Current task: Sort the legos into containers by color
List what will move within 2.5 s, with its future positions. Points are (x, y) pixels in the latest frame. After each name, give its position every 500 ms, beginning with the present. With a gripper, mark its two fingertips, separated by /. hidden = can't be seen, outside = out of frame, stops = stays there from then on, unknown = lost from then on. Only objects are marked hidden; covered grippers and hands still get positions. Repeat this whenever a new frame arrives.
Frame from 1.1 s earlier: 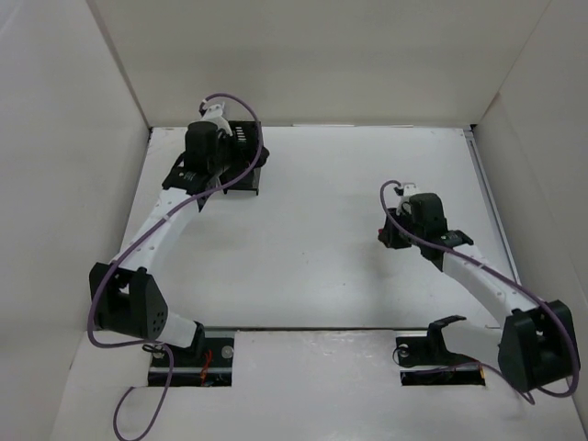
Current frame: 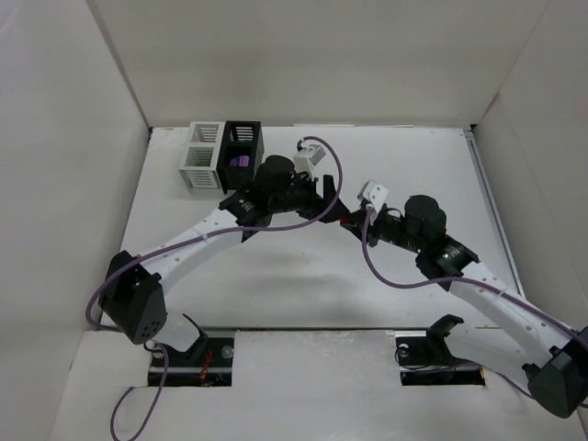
small red lego: (345, 220) hidden (331, 206) (223, 128) hidden hidden
robot's left gripper: (331, 206)/(349, 212) (343, 212)/(345, 213) (329, 199)/(331, 199) (216, 121)/(219, 120) (193, 125)/(195, 124) (191, 123)/(209, 115)
robot's right gripper: (339, 222)/(342, 216) (341, 218)/(344, 213) (332, 223)/(353, 195) (347, 202)/(374, 181) (356, 187)/(384, 171) (355, 186)/(384, 172)

